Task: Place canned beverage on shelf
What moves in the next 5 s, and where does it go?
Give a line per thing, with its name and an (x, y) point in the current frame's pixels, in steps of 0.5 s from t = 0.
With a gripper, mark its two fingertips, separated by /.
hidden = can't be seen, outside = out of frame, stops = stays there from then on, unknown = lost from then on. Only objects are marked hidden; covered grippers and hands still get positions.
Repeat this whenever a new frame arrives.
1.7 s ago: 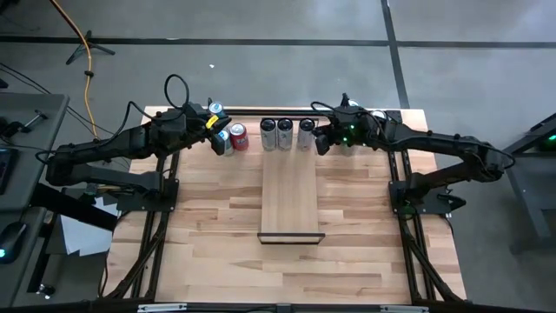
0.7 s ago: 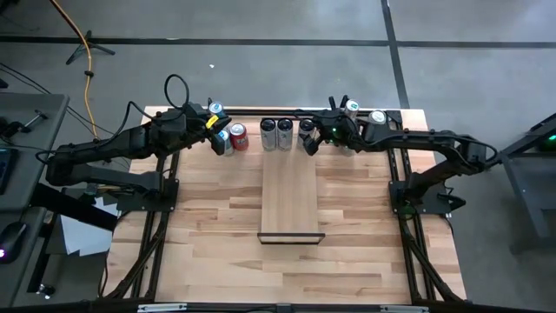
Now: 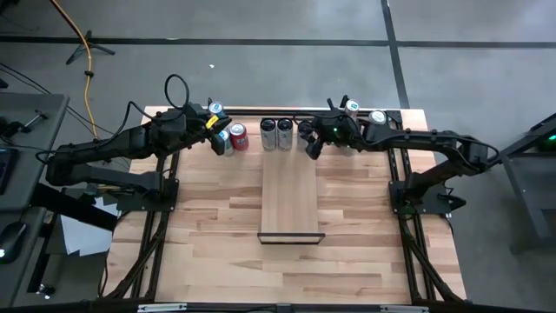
tall silver can with black top: (305, 136) (306, 137) (304, 145) stops
robot's right gripper: (303, 136)/(309, 126) (307, 138)/(310, 126) (306, 145)/(306, 133) (304, 150)/(303, 137) (303, 148)/(303, 134) (306, 144)/(308, 124) (315, 141)/(321, 123) (308, 153)/(318, 140) (302, 144)/(321, 136) (295, 143)/(314, 135) (291, 138)/(310, 131)

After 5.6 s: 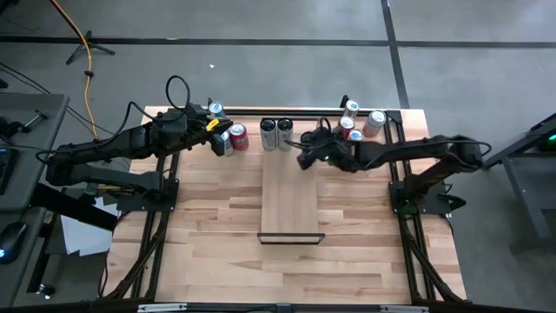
tall silver can with black top: (306, 147) (310, 148) (308, 136) (306, 136) stops
robot's right gripper: (301, 143)/(311, 135) (306, 143)/(311, 133) (303, 134)/(307, 123) (297, 136)/(300, 125) (297, 134)/(302, 120) (297, 133)/(302, 120) (297, 133)/(302, 120) (294, 130)/(301, 115) (298, 121)/(306, 104) (319, 137)/(325, 121) (318, 136)/(318, 136)

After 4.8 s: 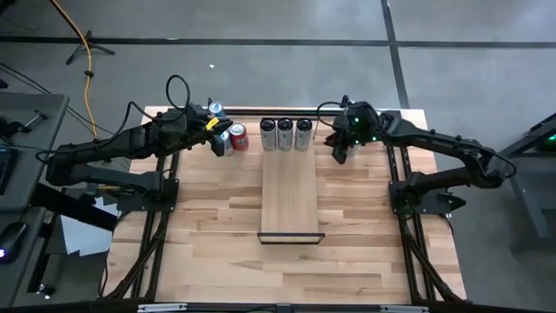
robot's left gripper: (230, 120)/(230, 120) (231, 121)/(231, 121) (232, 127)/(232, 127) (234, 123)/(234, 123) (234, 122)/(234, 122) (235, 119)/(235, 119) (218, 109)/(225, 115) (217, 124)/(231, 133) (218, 131)/(232, 140) (220, 137)/(231, 145) (214, 143)/(221, 148)
robot's right gripper: (324, 142)/(325, 140) (311, 139)/(311, 139) (308, 135)/(308, 135) (316, 134)/(316, 134) (326, 131)/(326, 131) stops

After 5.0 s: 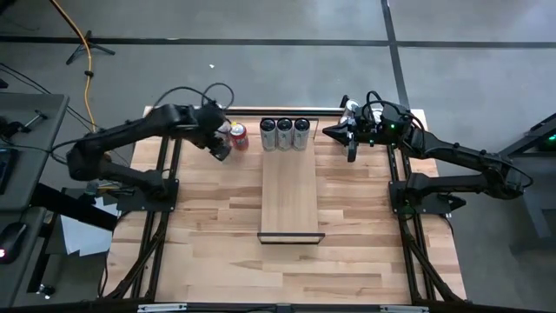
slim blue and silver can: (222, 145) (258, 156) (274, 166) (275, 172) stops
robot's left gripper: (215, 143)/(222, 148) (258, 149)/(261, 158) (272, 158)/(274, 167) (275, 161)/(275, 173) (275, 161)/(275, 173) (275, 161)/(276, 173) (273, 155)/(275, 173) (260, 131)/(265, 150) (238, 123)/(246, 139) stops
robot's right gripper: (323, 130)/(323, 130) (323, 129)/(323, 129) (324, 125)/(324, 125) (324, 125)/(324, 125) (324, 125)/(324, 125) (324, 125)/(324, 125) (324, 125)/(324, 125) (316, 136)/(316, 132) (287, 168)/(287, 151) (275, 175)/(274, 156) (274, 177)/(272, 159)

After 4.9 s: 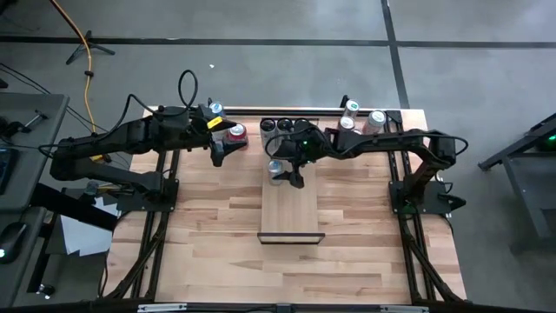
slim blue and silver can: (275, 172) (275, 173) (287, 173) (294, 169) (300, 165) stops
robot's left gripper: (237, 125)/(244, 141) (237, 124)/(244, 140) (234, 119)/(243, 135) (232, 113)/(242, 129) stops
robot's right gripper: (273, 177)/(272, 158) (274, 177)/(272, 163) (284, 175)/(284, 163) (303, 174)/(306, 163) (293, 163)/(301, 154) (292, 158)/(302, 150) (289, 163)/(301, 151) (300, 154)/(310, 139) (317, 161)/(323, 146) (300, 163)/(303, 147) (298, 167)/(296, 151)

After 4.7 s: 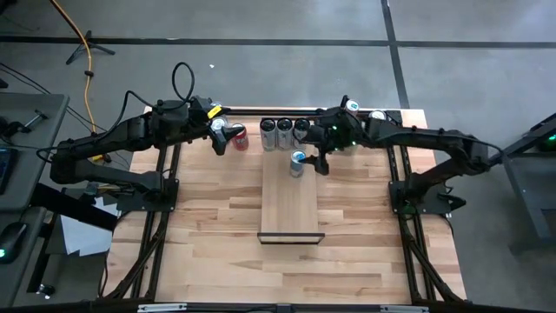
robot's left gripper: (231, 110)/(241, 126) (231, 110)/(241, 126) (230, 110)/(241, 126) (230, 110)/(241, 126) (230, 110)/(241, 126) (231, 110)/(241, 126) (225, 101)/(237, 118) stops

